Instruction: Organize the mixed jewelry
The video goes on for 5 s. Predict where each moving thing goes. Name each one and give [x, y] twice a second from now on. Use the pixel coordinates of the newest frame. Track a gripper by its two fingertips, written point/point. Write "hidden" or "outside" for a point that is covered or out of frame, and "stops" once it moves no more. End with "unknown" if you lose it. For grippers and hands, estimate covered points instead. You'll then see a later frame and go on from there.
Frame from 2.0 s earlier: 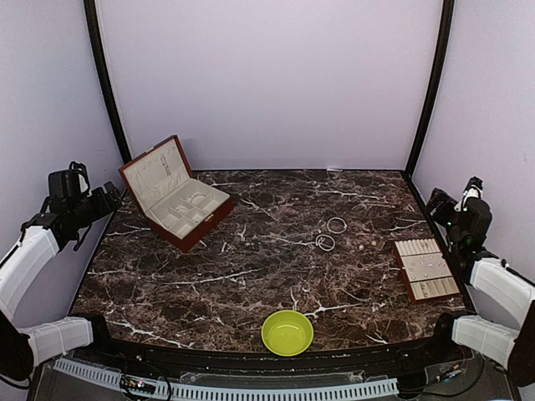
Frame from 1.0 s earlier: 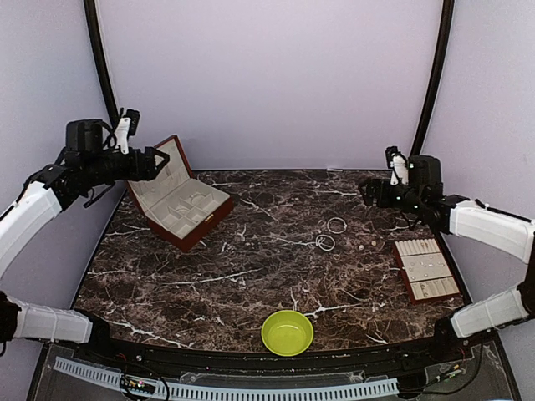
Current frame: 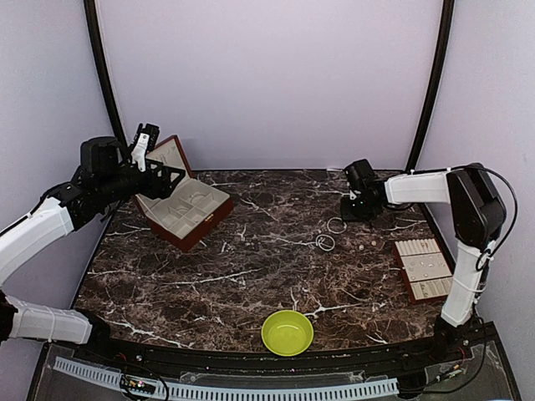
silver beaded bracelet: [337, 225] [337, 225] [337, 225] [337, 225] [335, 222] [336, 220] [336, 205] [324, 199] [306, 204] [295, 206] [285, 208]
robot's left gripper: [163, 165]/[185, 173] [164, 165]/[185, 172] [164, 166]/[185, 172] [164, 166]/[185, 172] [164, 166]/[186, 172] [162, 165]/[184, 171] [166, 172]/[187, 178] [214, 184]/[236, 191] [251, 196]/[271, 203] [264, 202]/[276, 206] [268, 208]/[277, 209]
robot's right gripper: [344, 216]/[357, 216] [343, 221]/[351, 221] [343, 223]/[347, 223] [341, 219]/[345, 219] [343, 219]/[343, 219] [345, 216]/[345, 216] [345, 199]/[345, 199] [336, 189]/[336, 189] [300, 199]/[300, 199] [293, 198]/[293, 198] [290, 199]/[290, 198]

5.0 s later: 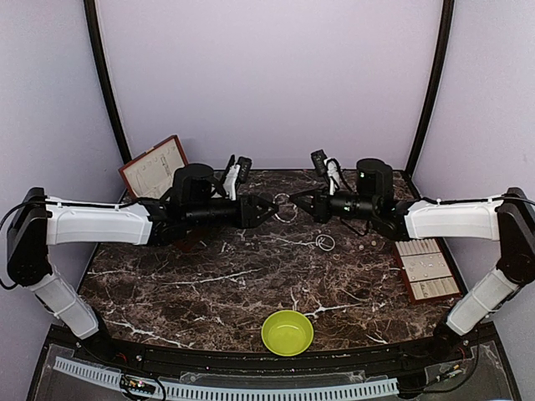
silver beaded bracelet: [285, 208] [284, 208] [282, 208] [256, 196] [208, 184] [171, 197] [170, 208] [168, 211] [167, 216] stops
robot's left gripper: [268, 208]/[277, 209] [274, 207]/[276, 206] [275, 206]/[276, 206] [259, 201]/[260, 201] [203, 180]/[204, 180] [171, 195]/[172, 195] [171, 202]/[172, 202] [169, 208]/[171, 209] [169, 210]/[170, 211] [172, 213]/[173, 213] [170, 214]/[174, 215]
robot's right gripper: [290, 199]/[290, 198] [290, 199]/[290, 199] [286, 200]/[295, 194] [290, 196]/[308, 187] [307, 184]/[330, 181] [340, 176]/[364, 182] [346, 177]/[370, 184] [348, 178]/[373, 185] [348, 182]/[373, 190] stops

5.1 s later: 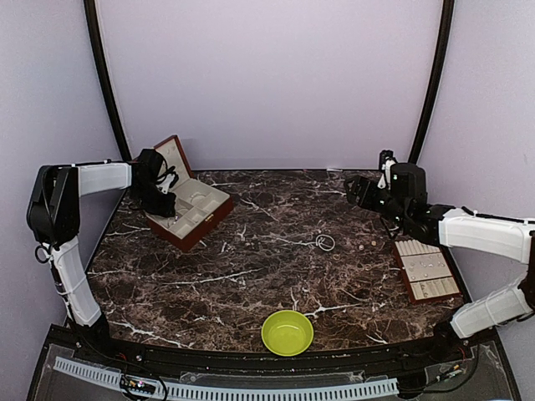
robot's left gripper: [169, 214]/[174, 215] [165, 211]/[172, 213] [161, 209]/[168, 211] [159, 194]/[171, 196] [169, 155]/[188, 158] [168, 164]/[188, 166] [180, 159]/[197, 161] [177, 170]/[196, 173] [175, 167]/[194, 170] stops
robot's right gripper: [346, 182]/[371, 190] [344, 183]/[370, 191] [345, 183]/[370, 191] [346, 181]/[371, 189] [345, 199]/[369, 204] [348, 220]/[368, 227] [342, 233]/[362, 238] [334, 236]/[349, 239] [333, 238]/[342, 239] [333, 240]/[338, 241] [333, 242]/[336, 242]

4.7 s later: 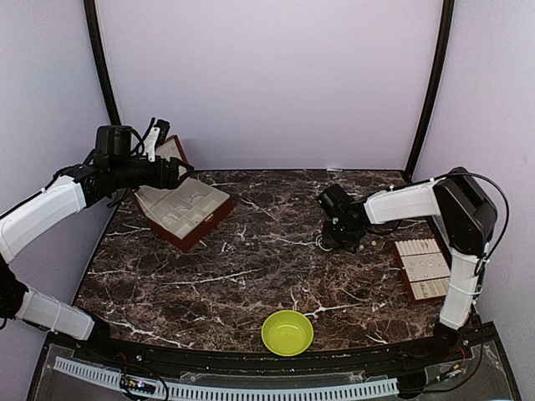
thin silver bangle: [325, 242] [326, 242] [326, 242] [324, 237] [312, 229] [302, 227] [295, 229] [294, 230] [292, 230] [290, 229] [274, 217]
robot's left gripper: [174, 167]/[193, 170] [174, 166]/[193, 170] [173, 166]/[192, 170] [193, 183]/[212, 187] [256, 216]/[274, 217] [275, 224]/[290, 222] [281, 224]/[288, 222] [283, 226]/[288, 225] [285, 226]/[287, 226] [286, 224]/[287, 224] [264, 207]/[265, 207]
robot's right gripper: [333, 241]/[337, 242] [334, 242]/[336, 242] [335, 241]/[336, 241] [333, 237]/[334, 237] [320, 232]/[320, 232] [305, 227]/[306, 227] [302, 228]/[303, 228] [300, 229]/[301, 229] [300, 229]/[300, 229] [299, 227]/[301, 227] [301, 208]/[311, 208]

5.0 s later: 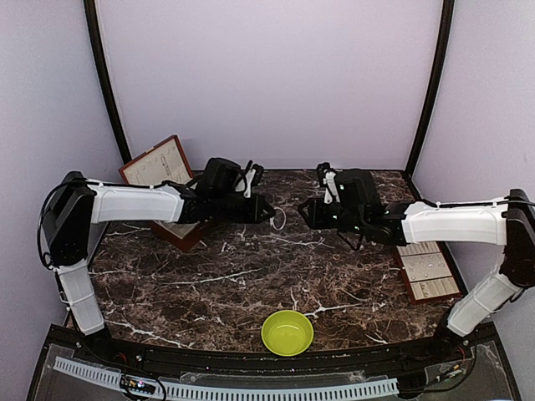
thin silver bangle: [278, 218] [222, 191] [202, 188] [204, 195] [207, 199] [211, 203] stops
robot's left gripper: [272, 213]/[273, 213] [207, 178]/[208, 178] [199, 190]/[200, 190] [203, 190]/[204, 190] [207, 192]/[208, 192] [212, 198]/[213, 198] [214, 200]/[215, 200] [210, 202]/[213, 202] [207, 201]/[213, 202] [204, 202]/[213, 203] [196, 186]/[209, 189]
robot's right gripper: [299, 208]/[308, 208] [327, 209]/[337, 209] [340, 204]/[351, 205] [345, 202]/[362, 205] [352, 203]/[371, 206] [353, 204]/[372, 208] [352, 205]/[372, 209] [351, 207]/[371, 211] [351, 208]/[371, 212] [352, 207]/[372, 211] [356, 210]/[376, 214]

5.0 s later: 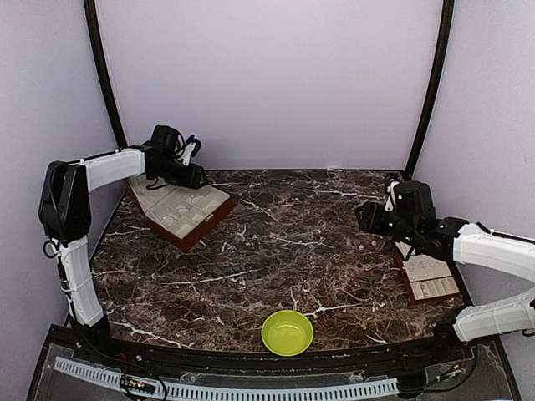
cream-lined brown jewelry tray: [426, 270] [426, 270] [426, 270] [426, 270] [426, 270] [426, 270] [426, 270] [426, 269] [426, 264] [427, 255] [425, 246]
robot's left gripper: [194, 181]/[208, 183] [177, 170]/[195, 171] [173, 168]/[191, 169] stops
robot's right gripper: [358, 210]/[378, 215] [384, 224]/[404, 233] [392, 228]/[411, 239] [400, 231]/[411, 239] [401, 232]/[411, 239] [402, 234]/[411, 241] [408, 232]/[418, 239] [408, 236]/[416, 241] [408, 234]/[413, 237] [405, 230]/[407, 231] [392, 224]/[394, 225]

